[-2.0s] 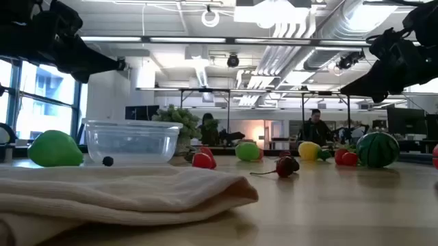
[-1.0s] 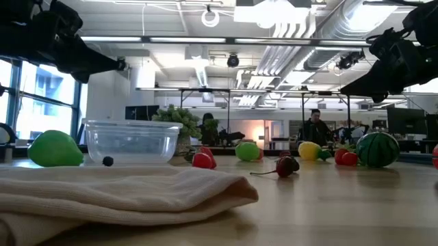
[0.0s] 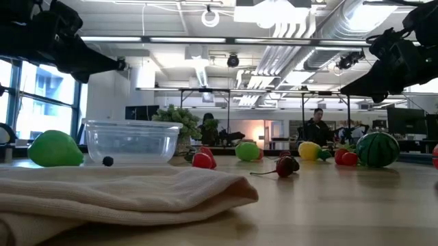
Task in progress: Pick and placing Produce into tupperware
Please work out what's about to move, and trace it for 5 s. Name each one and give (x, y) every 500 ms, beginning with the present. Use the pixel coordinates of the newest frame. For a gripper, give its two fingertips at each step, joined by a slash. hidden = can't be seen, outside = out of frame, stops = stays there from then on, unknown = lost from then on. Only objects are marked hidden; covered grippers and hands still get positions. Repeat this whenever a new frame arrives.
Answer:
clear plastic container: (133, 143) (133, 143) (133, 143) (133, 143) (133, 143) (133, 143) (133, 143) (133, 143) (149, 142) (194, 142) (216, 142)
red toy strawberry: (205, 158) (205, 158) (205, 158) (205, 158) (205, 158) (205, 158) (205, 158) (205, 158) (205, 158) (205, 158) (221, 159)
robot's left gripper: (120, 66)/(120, 66) (120, 66)/(120, 66) (119, 64)/(119, 64) (119, 64)/(119, 64) (122, 55)/(122, 55) (125, 43)/(125, 43) (140, 62)/(140, 62) (157, 131)/(157, 131) (189, 145)/(189, 145) (241, 140)/(241, 140) (242, 147)/(242, 147)
robot's right gripper: (341, 93)/(341, 93) (341, 94)/(341, 94) (336, 85)/(336, 85) (333, 54)/(333, 54) (341, 25)/(341, 25) (321, 11)/(321, 11) (310, 51)/(310, 51) (314, 65)/(314, 65) (315, 61)/(315, 61) stops

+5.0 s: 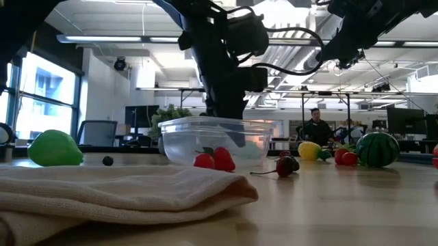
red toy cherry: (204, 163) (208, 163) (211, 163) stops
robot's left gripper: (242, 147)/(242, 147) (241, 122)/(241, 122) (221, 32)/(221, 32) (160, 39)/(160, 39) (98, 57)/(98, 57) (103, 57)/(103, 57) stops
robot's right gripper: (317, 60)/(317, 60) (317, 60)/(317, 60) (324, 46)/(324, 46) (338, 39)/(338, 39) (340, 37)/(340, 37) (339, 46)/(339, 48) (338, 55)/(340, 65) (346, 66)/(354, 78) (354, 94)/(364, 97) (354, 109)/(365, 109) (357, 122)/(378, 119)

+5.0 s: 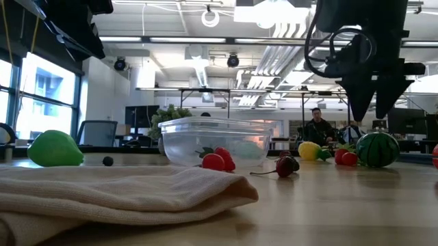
toy watermelon: (378, 150) (378, 150) (370, 150) (361, 149) (361, 149) (361, 149) (359, 149) (355, 148) (349, 143) (333, 124) (276, 54)
robot's right gripper: (357, 122)/(378, 119) (360, 132)/(387, 129) (360, 152)/(388, 151) (352, 151)/(379, 152) (343, 148)/(375, 149) (340, 159)/(373, 158) (337, 158)/(369, 158) (335, 157)/(362, 158) (335, 157)/(360, 158) (315, 132)/(337, 137) (261, 41)/(274, 55)

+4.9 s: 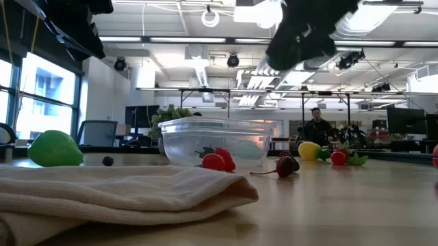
clear plastic container: (216, 142) (216, 142) (217, 142) (220, 142) (226, 142) (233, 143) (237, 143) (236, 143) stops
toy watermelon: (283, 54) (244, 55) (243, 96) (242, 130) (242, 135) (243, 141) (244, 145) (248, 145) (250, 145) (258, 146) (256, 146)
robot's right gripper: (269, 56)/(282, 68) (232, 56)/(245, 67) (221, 123)/(233, 127) (231, 135)/(241, 135) (234, 146)/(242, 144) (232, 145)/(242, 142) (212, 118)/(225, 117) (210, 131)/(220, 130) (202, 127)/(211, 128) (233, 100)/(241, 100) (285, 93)/(295, 94)

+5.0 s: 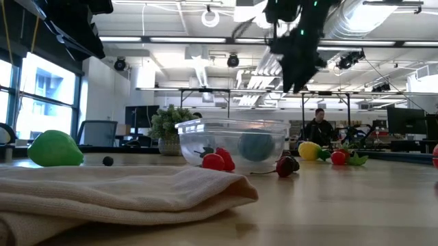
toy watermelon: (256, 146) (246, 146) (243, 146) (250, 146) (255, 146) stops
yellow toy pineapple: (313, 152) (313, 152) (315, 151) (318, 152) (318, 152) (318, 152) (318, 152) (317, 152) (317, 152) (317, 152) (310, 134)
robot's right gripper: (285, 93)/(295, 94) (296, 124)/(305, 123) (301, 141)/(310, 143) (304, 146)/(317, 147) (303, 146)/(323, 148) (303, 148)/(325, 148) (302, 150)/(324, 149) (302, 156)/(324, 156) (302, 156)/(318, 156) (303, 156)/(317, 156) (296, 136)/(308, 138)

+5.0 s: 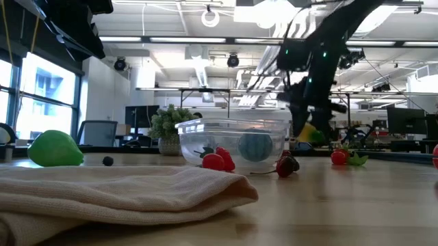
yellow toy pineapple: (310, 134) (264, 69) (238, 100) (230, 123) (233, 142) (234, 147) stops
robot's right gripper: (296, 136)/(308, 138) (252, 65)/(258, 74) (224, 97)/(229, 102) (219, 130)/(223, 130) (224, 141)/(228, 140) (225, 145)/(229, 143) (220, 125)/(226, 124) (262, 81)/(274, 81) (345, 78)/(361, 78) (417, 92)/outside outside

